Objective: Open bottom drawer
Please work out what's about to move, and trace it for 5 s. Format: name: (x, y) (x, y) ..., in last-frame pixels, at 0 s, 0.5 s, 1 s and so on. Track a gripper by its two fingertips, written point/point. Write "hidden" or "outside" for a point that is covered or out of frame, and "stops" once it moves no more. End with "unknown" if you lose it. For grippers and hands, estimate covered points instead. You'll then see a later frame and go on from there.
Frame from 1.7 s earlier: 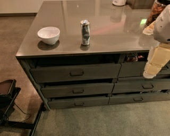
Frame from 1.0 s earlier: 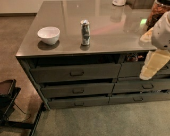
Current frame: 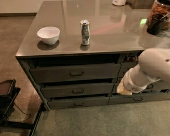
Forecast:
robot gripper with tan fingers: (118, 91)/(121, 92) (117, 91)/(121, 92) (114, 94)/(117, 95) (109, 97)/(111, 99) (104, 101)/(105, 103) (101, 106)/(102, 107) (100, 107)/(101, 109) (99, 110)/(99, 112) (97, 112)/(98, 113) (98, 110)/(97, 117) (100, 102)/(95, 125)

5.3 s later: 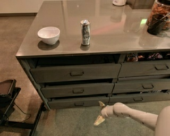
robot gripper with tan fingers: (100, 102)/(95, 125) (98, 101)/(94, 122) (97, 100)/(94, 122) (97, 100)/(94, 121) (96, 98)/(93, 119) (95, 96)/(93, 116) (94, 95)/(93, 114) (94, 95)/(93, 114) (94, 96)/(93, 114) (93, 96)/(93, 110) (93, 99)/(93, 106)

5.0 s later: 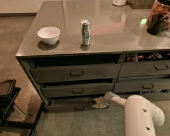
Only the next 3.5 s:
dark grey drawer with metal handle: (79, 104) (79, 106) (79, 106) (79, 106) (79, 106) (79, 106) (79, 107) (79, 114)
robot gripper with tan fingers: (93, 99)/(93, 106) (93, 104)/(93, 110) (93, 104)/(93, 111) (94, 104)/(94, 112) (96, 103)/(97, 117) (97, 103)/(99, 121) (99, 105)/(102, 126) (101, 113)/(106, 132)

